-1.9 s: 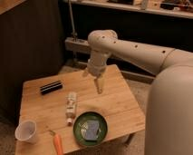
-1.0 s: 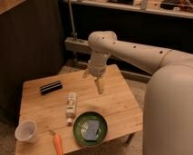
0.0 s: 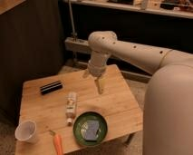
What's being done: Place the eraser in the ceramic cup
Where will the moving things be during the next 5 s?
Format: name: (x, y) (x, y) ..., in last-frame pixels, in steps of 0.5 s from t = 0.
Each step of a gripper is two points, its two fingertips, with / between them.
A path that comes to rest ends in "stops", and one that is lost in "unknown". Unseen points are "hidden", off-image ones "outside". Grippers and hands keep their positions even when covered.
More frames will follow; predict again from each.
robot's right gripper: (99, 93)/(84, 79) (98, 89)/(83, 76) (82, 78)/(66, 66) (65, 72)/(49, 61) (54, 73)/(39, 63) (57, 75)/(43, 65) (65, 78)/(51, 67) (66, 79)/(54, 68) (67, 81)/(54, 69) (67, 87)/(55, 73) (65, 84)/(56, 69)

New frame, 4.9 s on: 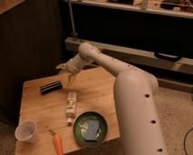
robot's right gripper: (66, 85)/(57, 69) (63, 83)/(54, 69) (64, 86)/(55, 73) (64, 88)/(54, 73) (60, 86)/(50, 73) (63, 88)/(54, 75) (63, 89)/(54, 77) (63, 91)/(54, 79) (63, 91)/(55, 79) (62, 91)/(56, 81) (60, 87)/(58, 84)

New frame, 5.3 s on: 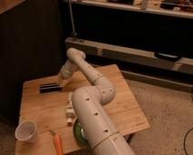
black striped eraser: (50, 88) (51, 87) (51, 87) (51, 87) (51, 87) (51, 87) (51, 87) (51, 87) (51, 87) (53, 84) (59, 89)
robot's right gripper: (59, 86)/(59, 85) (63, 89)/(59, 81) (68, 88)/(61, 72) (64, 87)/(58, 70) (59, 87)/(54, 71) (59, 88)/(55, 73) (58, 90)/(55, 76) (56, 92)/(55, 80) (56, 86)/(55, 83) (59, 79)/(59, 78) (63, 86)/(62, 85)

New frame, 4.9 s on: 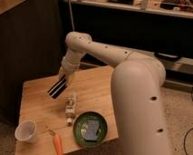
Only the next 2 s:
black striped eraser: (58, 87) (55, 94) (46, 97) (39, 100) (33, 102)
robot's right gripper: (63, 84)/(62, 83) (63, 90)/(61, 89) (47, 92)/(46, 91) (39, 95)/(37, 95) (32, 97)/(30, 97)

